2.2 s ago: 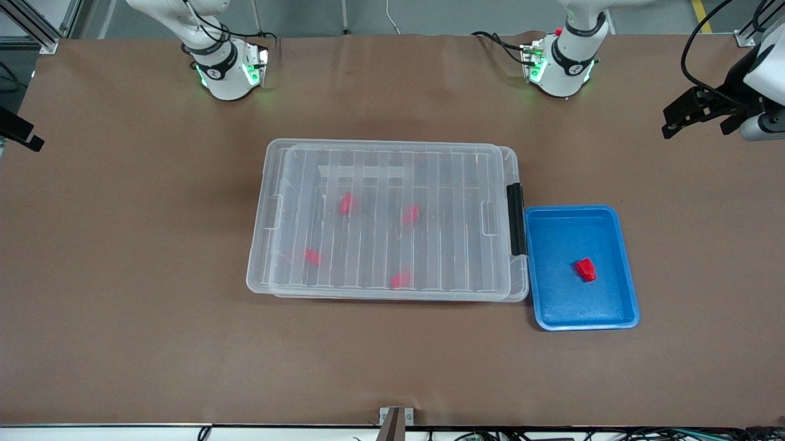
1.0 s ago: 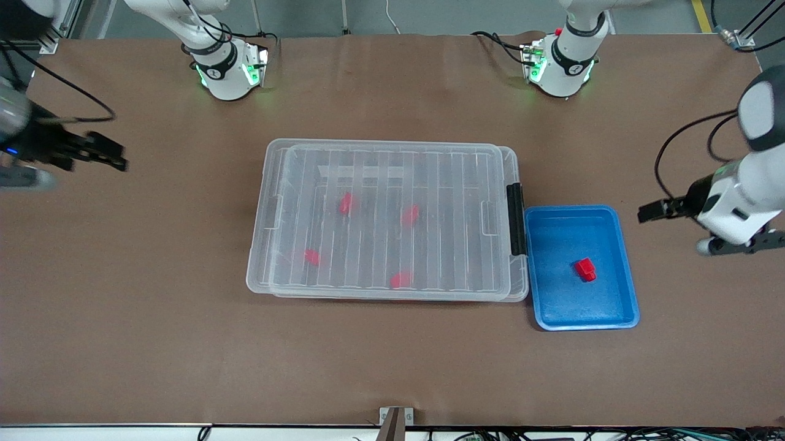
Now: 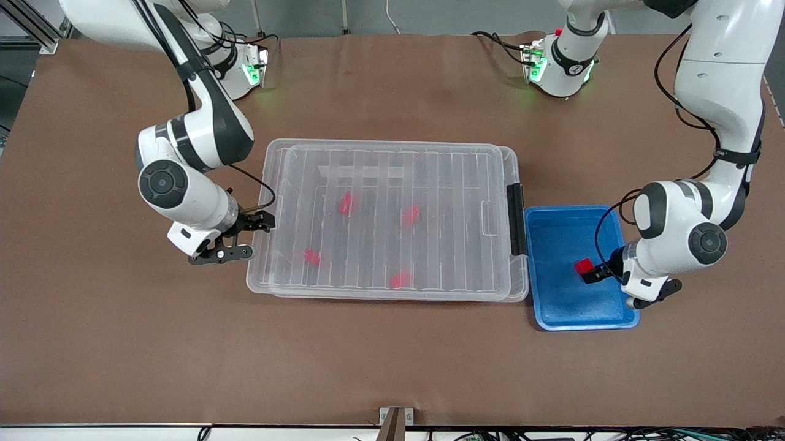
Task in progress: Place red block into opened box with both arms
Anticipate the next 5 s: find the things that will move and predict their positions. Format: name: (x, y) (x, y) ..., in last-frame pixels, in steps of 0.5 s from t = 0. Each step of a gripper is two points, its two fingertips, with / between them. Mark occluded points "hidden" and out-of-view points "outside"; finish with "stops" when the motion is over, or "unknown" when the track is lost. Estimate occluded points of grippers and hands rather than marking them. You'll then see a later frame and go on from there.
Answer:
red block: (585, 269) (585, 269) (588, 272) (594, 269) (555, 241) hidden hidden hidden hidden hidden hidden
clear plastic box lid: (383, 219) (380, 219) (365, 219) (340, 218) (317, 218) (305, 218) stops
robot's left gripper: (584, 277)/(610, 265) (579, 275)/(598, 265) (581, 274)/(591, 269) (595, 279)/(606, 274) (554, 242)/(567, 238) (483, 224)/(496, 220) (450, 221)/(462, 219) (450, 222)/(462, 221) (446, 223)/(458, 223) (443, 225)/(465, 224) (450, 222)/(485, 220)
robot's right gripper: (229, 233)/(266, 228) (227, 236)/(264, 231) (211, 237)/(248, 233) (185, 238)/(223, 232) (160, 238)/(197, 232) (144, 238)/(182, 233) (140, 239)/(178, 233) (123, 234)/(163, 233) (36, 182)/(80, 193) outside/(14, 141) outside/(29, 144)

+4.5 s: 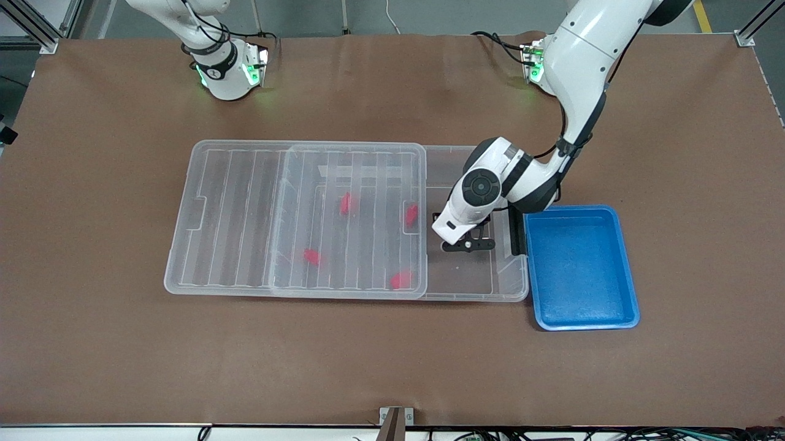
clear plastic box lid: (302, 218) (302, 218) (302, 218) (302, 218) (302, 218) (302, 218) (311, 218) (331, 218) (351, 219) (363, 219) (370, 219)
robot's left gripper: (443, 225)/(466, 224) (452, 222)/(487, 219) (517, 221)/(561, 214) (613, 193)/(666, 187) (679, 156)/(733, 154) (671, 145)/(723, 143) stops
robot's right gripper: outside/(13, 140) outside/(29, 144) outside/(33, 146) (39, 188)/(77, 187) (129, 218)/(131, 218) (170, 214)/(171, 214) (190, 213)/(190, 213) (210, 212)/(210, 212) (230, 212)/(231, 212) (244, 215)/(245, 215) (254, 217)/(254, 217)

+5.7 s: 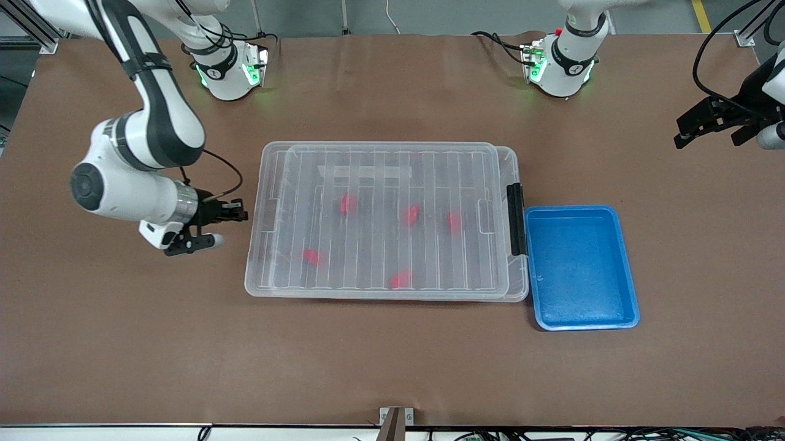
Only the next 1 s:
robot's right gripper: (242, 217)/(246, 216) (128, 202)/(160, 202) (17, 152)/(63, 159)

